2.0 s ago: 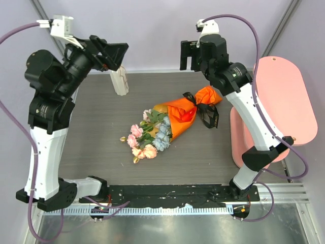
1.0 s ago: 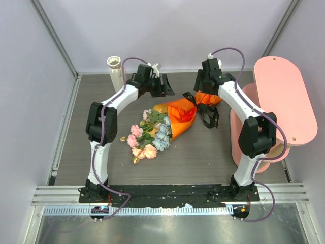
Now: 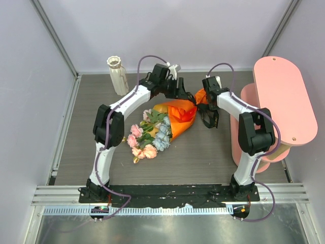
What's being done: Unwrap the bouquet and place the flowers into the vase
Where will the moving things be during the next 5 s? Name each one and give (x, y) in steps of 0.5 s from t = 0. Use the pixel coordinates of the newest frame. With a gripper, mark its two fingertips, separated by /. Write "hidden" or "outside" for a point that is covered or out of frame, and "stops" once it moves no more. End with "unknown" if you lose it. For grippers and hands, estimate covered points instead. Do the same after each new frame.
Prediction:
black ribbon with gold lettering: (206, 110) (206, 110) (206, 110) (206, 110) (205, 109) (200, 106) (201, 101) (203, 95) (206, 100) (209, 104) (211, 108)
robot's left gripper: (180, 98)/(188, 98) (179, 105)/(186, 105) (177, 107)/(185, 107) (176, 107)/(184, 108) (175, 109)/(182, 109) (174, 110)/(181, 110) (173, 111)/(181, 112) stops
robot's right gripper: (217, 108)/(222, 107) (213, 105)/(217, 104) (210, 108)/(215, 106) (212, 105)/(214, 105) (216, 98)/(216, 98) (217, 81)/(217, 81) (228, 51)/(228, 51) (230, 40)/(230, 40) (231, 73)/(231, 73) (221, 81)/(228, 82) (199, 105)/(206, 106)

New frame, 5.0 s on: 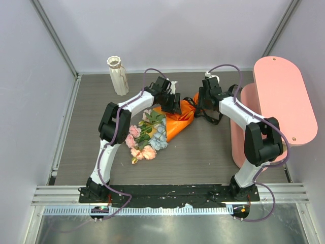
black ribbon with gold lettering: (211, 108) (211, 108) (211, 108) (212, 107) (212, 106) (209, 103) (207, 108) (205, 116) (205, 120) stops
robot's left gripper: (174, 113)/(181, 114) (174, 113)/(181, 114) (174, 113)/(181, 114) (174, 113)/(181, 114) (174, 113)/(181, 114) (174, 113)/(181, 114) (174, 113)/(181, 114) (176, 110)/(184, 111) (187, 117)/(191, 117) (181, 114)/(185, 115) (180, 114)/(184, 115)
robot's right gripper: (199, 105)/(207, 106) (193, 107)/(200, 108) (195, 109)/(201, 110) (203, 109)/(203, 109) (202, 101)/(202, 101) (197, 78)/(197, 78) (197, 108)/(198, 108) (203, 105)/(210, 106) (203, 104)/(204, 105) (199, 106)/(199, 106) (195, 106)/(196, 106)

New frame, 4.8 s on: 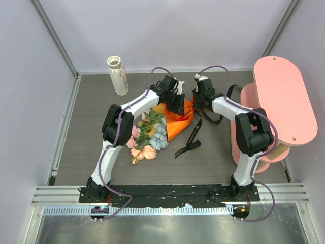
robot's left gripper: (180, 114)/(184, 115) (180, 114)/(183, 115) (180, 114)/(183, 115) (179, 114)/(183, 115) (181, 113)/(184, 113) (181, 113)/(187, 113) (187, 114)/(189, 114) stops
robot's right gripper: (195, 105)/(196, 105) (193, 106)/(196, 105) (194, 107)/(197, 106) (198, 106)/(198, 106) (202, 103)/(202, 103) (199, 106)/(199, 106) (196, 106)/(199, 106) (199, 109)/(199, 109) (196, 109)/(197, 109) (196, 107)/(198, 107) (193, 106)/(195, 106)

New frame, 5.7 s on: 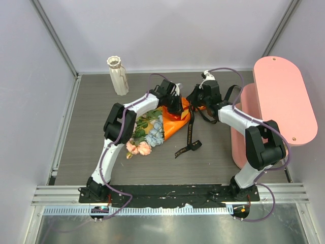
robot's right gripper: (188, 99)/(188, 99) (192, 108)/(195, 108) (193, 107)/(196, 107) (189, 104)/(191, 104) (191, 104)/(192, 104) (194, 103)/(194, 103) (197, 100)/(197, 100) (194, 107)/(194, 107) (192, 108)/(196, 108) (195, 109)/(196, 108) (196, 109)/(196, 109)

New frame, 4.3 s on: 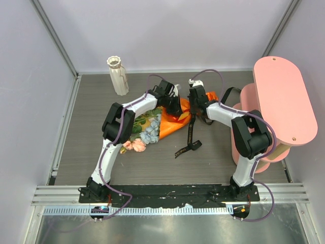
black ribbon with gold lettering: (201, 119) (201, 119) (201, 109) (202, 97) (203, 90) (206, 90) (209, 89) (200, 109) (197, 130) (197, 133) (199, 130)
robot's left gripper: (183, 117)/(183, 117) (183, 117)/(183, 117) (181, 116)/(181, 116) (181, 116)/(181, 116) (181, 116)/(181, 116) (181, 116)/(181, 116) (180, 114)/(180, 114) (180, 100)/(187, 100) (191, 134)/(197, 149) (194, 121)/(205, 138) (207, 122)/(208, 122)
robot's right gripper: (194, 108)/(196, 108) (196, 109)/(196, 109) (205, 103)/(205, 103) (207, 74)/(207, 74) (241, 9)/(241, 9) outside outside (210, 60)/(210, 60) (207, 98)/(207, 98) (205, 102)/(205, 102) (210, 101)/(210, 101)

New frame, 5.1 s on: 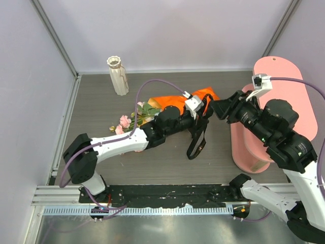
black ribbon with gold lettering: (200, 129) (137, 112) (81, 96) (77, 93) (73, 90) (81, 99) (85, 105) stops
robot's left gripper: (208, 119)/(208, 120) (122, 82)/(122, 82) (60, 56)/(60, 56) (44, 31)/(44, 31) (46, 36)/(46, 36) (83, 75)/(83, 74) (81, 84)/(82, 84) (78, 100)/(88, 87) (133, 102)/(140, 99) (170, 123)/(171, 123) (171, 122)/(171, 122)
robot's right gripper: (209, 101)/(216, 101) (227, 96)/(244, 99) (210, 97)/(227, 98) (202, 102)/(219, 101) (197, 104)/(214, 102) (200, 109)/(216, 108) (195, 113)/(210, 112) (191, 115)/(206, 114) (185, 120)/(196, 119) (194, 126)/(206, 129) (193, 121)/(193, 121)

